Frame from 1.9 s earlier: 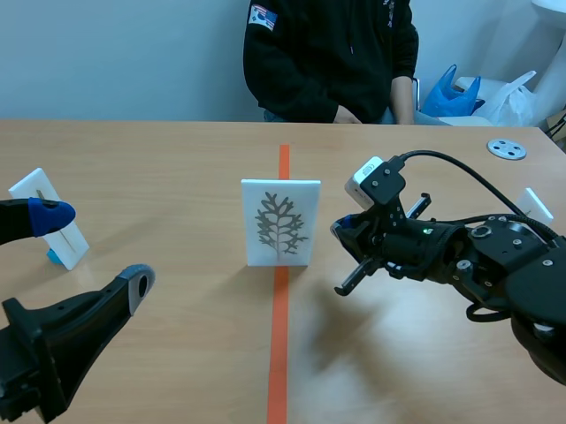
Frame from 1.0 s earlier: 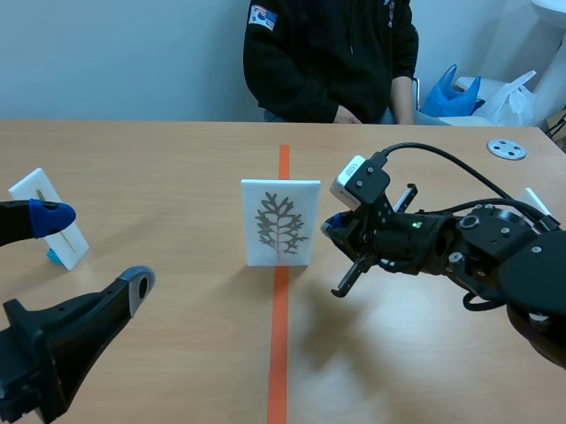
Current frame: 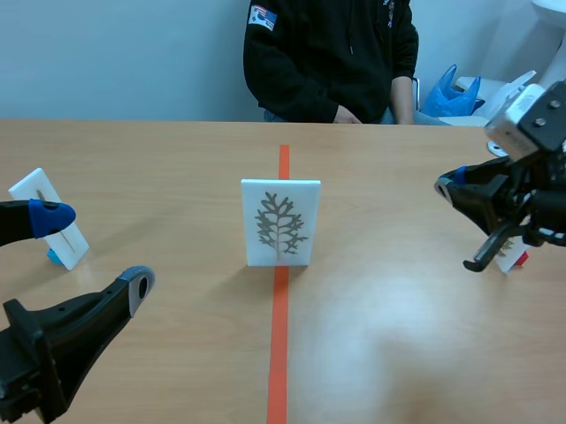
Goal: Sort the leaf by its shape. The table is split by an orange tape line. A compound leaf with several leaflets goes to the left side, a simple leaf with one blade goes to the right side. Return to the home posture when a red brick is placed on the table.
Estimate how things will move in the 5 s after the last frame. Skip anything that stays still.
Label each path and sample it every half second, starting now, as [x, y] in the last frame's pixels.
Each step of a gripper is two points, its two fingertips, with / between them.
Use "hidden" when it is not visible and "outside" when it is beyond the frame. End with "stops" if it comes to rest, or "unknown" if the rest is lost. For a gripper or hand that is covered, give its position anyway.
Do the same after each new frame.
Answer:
robot's right gripper: [440, 183]/[440, 182] [557, 171]/[557, 171] outside outside [536, 164]/outside [472, 159]/[546, 138] [369, 203]/[423, 166] [289, 239]/[337, 200] [251, 254]/[297, 210] [266, 240]/[287, 220] [275, 231]/[278, 228]

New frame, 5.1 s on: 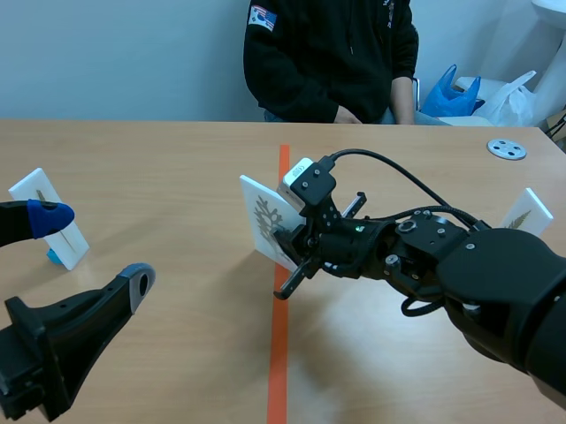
white card with lobed leaf print: [275, 224] [326, 180] [425, 171] [511, 190] [536, 216] [531, 234] [519, 243] stops
robot's right gripper: [275, 231]/[278, 228] [301, 188]/[304, 185] [409, 167]/[412, 166] [513, 191]/[517, 191] [529, 227]/[532, 228] [531, 237]/[535, 238] [495, 234]/[536, 241] [484, 179]/[540, 182] [551, 51]/outside [502, 210]/outside [477, 235]/outside

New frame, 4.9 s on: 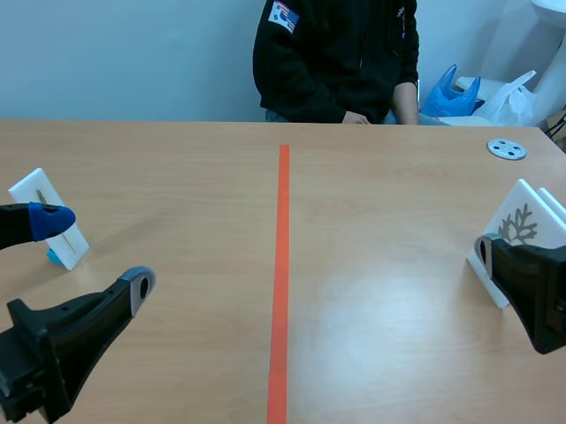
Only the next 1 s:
robot's right gripper: [486, 240]/outside [423, 247]/[511, 214] [368, 254]/[448, 222]

